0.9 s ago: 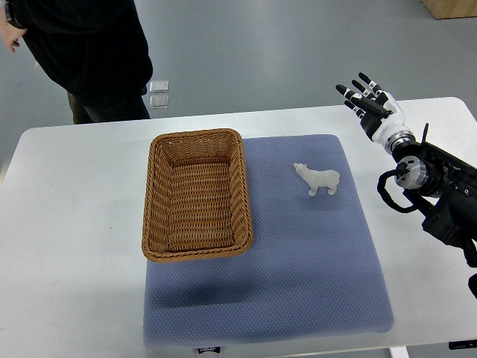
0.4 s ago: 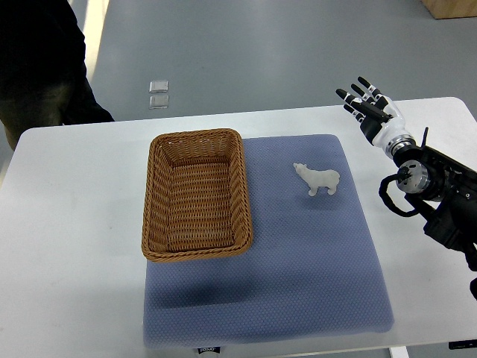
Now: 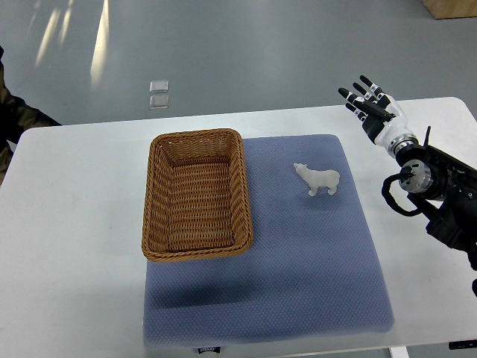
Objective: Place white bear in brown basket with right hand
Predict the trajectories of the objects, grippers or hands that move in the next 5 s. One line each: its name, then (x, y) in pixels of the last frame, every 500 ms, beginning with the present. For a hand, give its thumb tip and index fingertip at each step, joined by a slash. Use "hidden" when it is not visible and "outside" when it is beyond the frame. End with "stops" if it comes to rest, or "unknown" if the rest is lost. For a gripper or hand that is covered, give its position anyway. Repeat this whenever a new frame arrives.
white toy bear: (317, 179) (317, 179) (317, 179) (317, 179) (317, 179) (317, 179) (317, 179) (316, 172) (315, 164) (288, 126) (229, 145)
right robot hand: (356, 101)/(340, 90) (358, 99)/(343, 87) (353, 107)/(335, 94) (341, 146)/(324, 117) (331, 179)/(315, 138) (330, 184)/(311, 151) (328, 189)/(308, 164) (326, 181)/(310, 159) (324, 172)/(313, 154) (298, 132)/(284, 114) (243, 147)/(223, 132)

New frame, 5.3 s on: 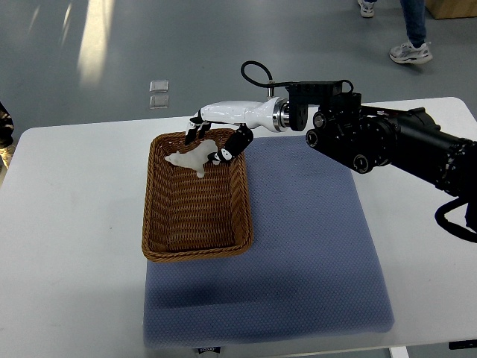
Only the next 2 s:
white toy bear: (193, 157) (208, 174) (219, 186) stops
right robot hand: (209, 157)/(186, 142) (231, 135)/(216, 102) (258, 115)/(250, 70) (313, 103)/(302, 76) (357, 93)/(344, 80)

